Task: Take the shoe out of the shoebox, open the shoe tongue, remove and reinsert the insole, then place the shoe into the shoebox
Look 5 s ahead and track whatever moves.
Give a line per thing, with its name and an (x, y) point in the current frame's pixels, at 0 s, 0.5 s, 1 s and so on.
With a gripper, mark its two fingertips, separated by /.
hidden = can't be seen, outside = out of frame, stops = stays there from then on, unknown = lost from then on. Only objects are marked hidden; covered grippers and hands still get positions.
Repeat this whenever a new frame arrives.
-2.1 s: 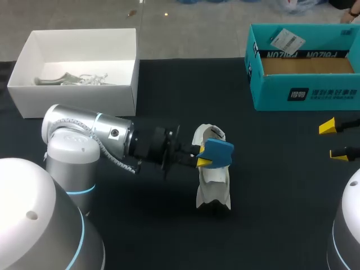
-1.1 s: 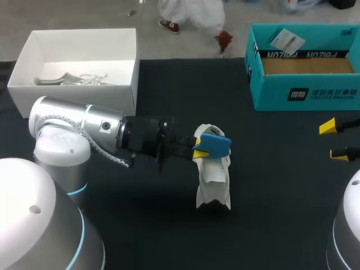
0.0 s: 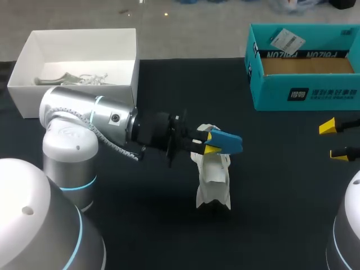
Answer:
blue and black insole: (224, 142) (235, 148) (237, 154) (231, 150) (223, 159) (218, 165) (216, 167) (216, 168) (215, 171) (215, 175) (213, 170)
robot's left gripper: (222, 146)/(221, 148) (232, 153)/(231, 155) (235, 159)/(234, 161) (226, 155)/(225, 158) (220, 164)/(220, 167) (216, 169)/(216, 172) (214, 172)/(213, 175) (213, 172)/(213, 175) (210, 170)/(210, 172) (216, 164)/(214, 178) (212, 171)/(212, 174)

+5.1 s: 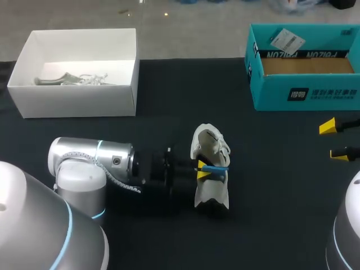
blue and black insole: (213, 169) (214, 167) (214, 165) stops
robot's left gripper: (211, 170)/(211, 172) (215, 165)/(215, 169) (216, 166)/(215, 176) (210, 163)/(210, 165) (214, 159)/(213, 170) (213, 166)/(212, 169) (212, 163)/(212, 165) (212, 167)/(212, 170) (213, 166)/(212, 167) (214, 162)/(213, 172) (212, 170)/(212, 171)

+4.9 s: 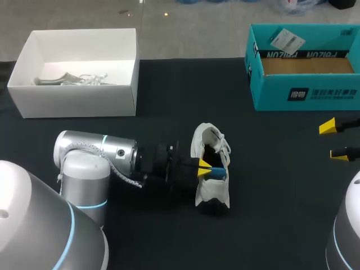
robot's left gripper: (211, 169)/(211, 171) (214, 171)/(213, 172) (212, 164)/(210, 175) (215, 168)/(214, 173) (211, 149)/(203, 177) (212, 139)/(196, 164) (213, 144)/(194, 169) (206, 153)/(196, 161) (203, 153)/(203, 154) (212, 165)/(211, 165) (217, 170)/(217, 170)

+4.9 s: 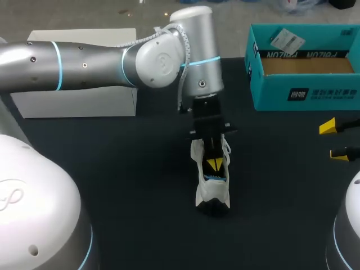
robot's left gripper: (217, 169)/(217, 169) (216, 179)/(215, 179) (215, 173)/(215, 173) (212, 182)/(212, 182) (213, 174)/(213, 174) (214, 191)/(213, 191) (217, 194)/(217, 194) (216, 191)/(216, 191) (218, 194)/(217, 195) (214, 185)/(214, 185) (216, 175)/(215, 175)

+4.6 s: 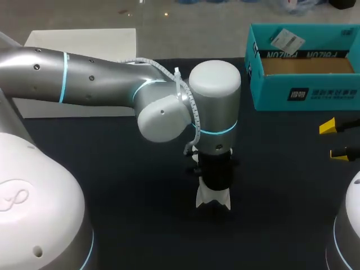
robot's left gripper: (213, 188)/(213, 188) (216, 170)/(216, 170) (214, 165)/(209, 166) (219, 163)/(200, 164) (225, 161)/(196, 163) (229, 152)/(200, 155) (227, 139)/(198, 143) (221, 132)/(204, 133) (209, 134)/(209, 134) (211, 142)/(210, 142) (208, 150)/(207, 150)

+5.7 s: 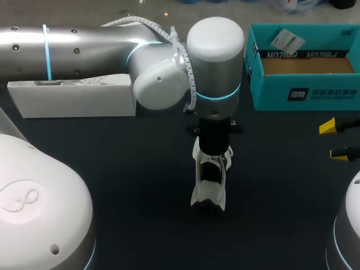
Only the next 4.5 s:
robot's left gripper: (215, 150)/(214, 150) (216, 153)/(215, 153) (210, 140)/(209, 140) (209, 158)/(208, 158) (215, 142)/(215, 142) (216, 137)/(216, 137) (206, 141)/(206, 141) (204, 141)/(204, 141) (208, 150)/(208, 160) (213, 156)/(207, 182)

